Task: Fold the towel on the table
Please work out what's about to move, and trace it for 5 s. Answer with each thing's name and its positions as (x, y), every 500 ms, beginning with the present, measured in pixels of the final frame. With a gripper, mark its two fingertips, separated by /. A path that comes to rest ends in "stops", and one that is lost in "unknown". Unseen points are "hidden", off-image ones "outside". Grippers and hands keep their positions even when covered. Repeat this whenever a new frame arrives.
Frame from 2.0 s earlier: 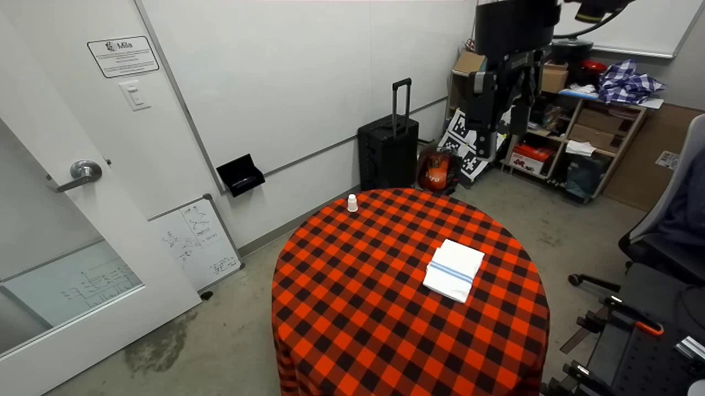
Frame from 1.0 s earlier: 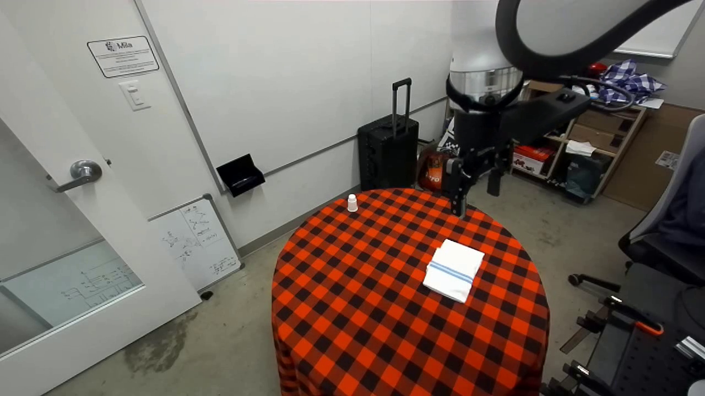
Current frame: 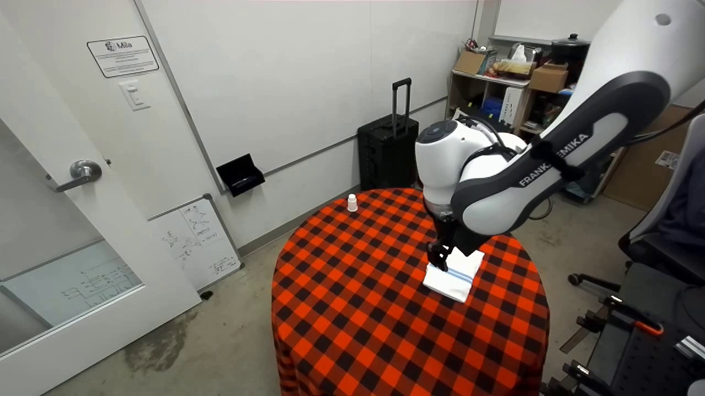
white towel with blue stripes: (454, 271) (454, 271) (454, 271) (454, 271) (454, 271) (454, 271) (454, 271) (450, 274) (442, 274) (437, 279) (433, 300)
gripper: (471, 247)/(445, 267) (447, 251)/(422, 270) (435, 267)/(409, 280) (435, 270)/(410, 279) (442, 272)/(418, 279) (440, 274)/(422, 279) (433, 277)/(429, 278) (421, 279)/(421, 279) (414, 262)/(413, 262) (424, 250)/(424, 251) (414, 296)/(414, 296)

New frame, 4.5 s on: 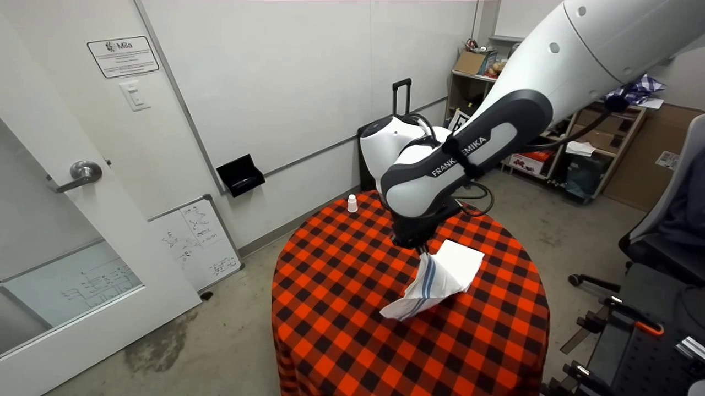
white towel with blue stripes: (436, 279) (433, 302) (435, 327) (429, 338) stops
gripper: (424, 252)/(424, 252) (414, 299)/(413, 300) (411, 345)/(410, 346) (406, 364)/(391, 382) (403, 343)/(373, 374) (423, 297)/(395, 317) (458, 261)/(434, 276) (482, 242)/(460, 257) (482, 244)/(462, 258) (475, 256)/(456, 268) (473, 267)/(454, 278)

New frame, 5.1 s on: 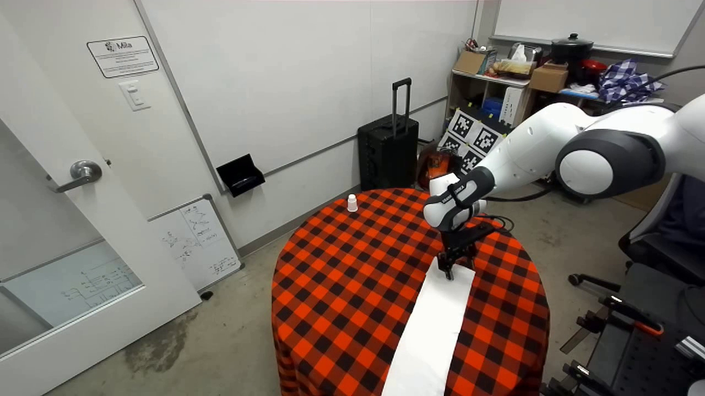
white towel with blue stripes: (428, 339) (428, 339) (430, 337) (430, 335) (431, 325) (431, 302) (437, 294) (442, 277) (446, 250) (443, 250) (438, 275)
gripper: (472, 269)/(453, 279) (464, 272)/(456, 277) (459, 272)/(457, 273) (457, 270)/(456, 271) (454, 253)/(452, 254) (449, 221)/(447, 221) (456, 211)/(454, 212) (459, 202)/(457, 203) (465, 169)/(463, 170) (453, 181)/(451, 183) (439, 235)/(438, 237)

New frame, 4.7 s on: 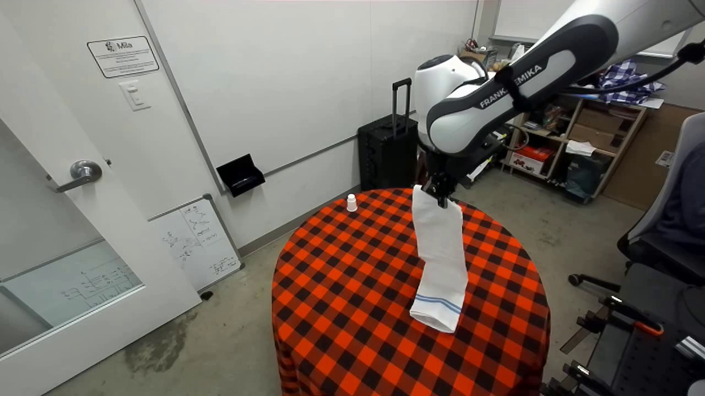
white towel with blue stripes: (442, 259) (434, 289) (428, 299) (421, 306) (426, 299) (436, 296) (443, 299) (442, 301) (443, 299) (440, 302) (441, 308)
gripper: (445, 204)/(444, 205) (431, 262)/(430, 264) (408, 302)/(407, 303) (411, 301)/(409, 302) (428, 277)/(426, 277) (451, 272)/(449, 273) (463, 274)/(461, 275) (458, 275)/(457, 276) (460, 269)/(458, 270) (453, 274)/(452, 275) (450, 280)/(449, 281)

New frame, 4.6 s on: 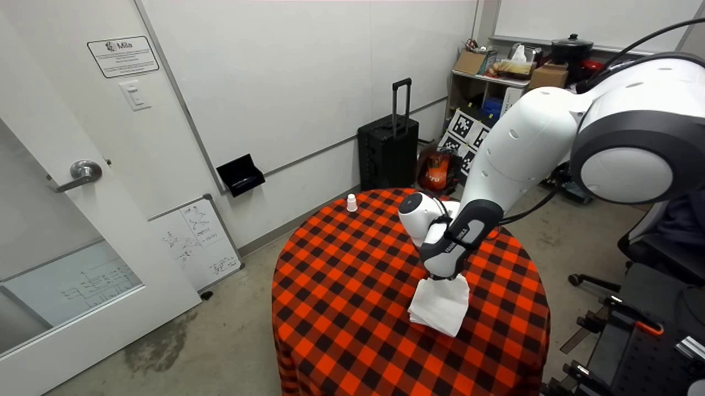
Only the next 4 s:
white towel with blue stripes: (439, 303) (441, 309) (443, 316) stops
gripper: (452, 276)/(451, 277) (449, 281)/(448, 282) (452, 298)/(452, 300) (454, 308)/(452, 318) (447, 299)/(439, 323) (433, 290)/(416, 311) (441, 292)/(421, 310) (456, 298)/(433, 323) (472, 283)/(447, 306)

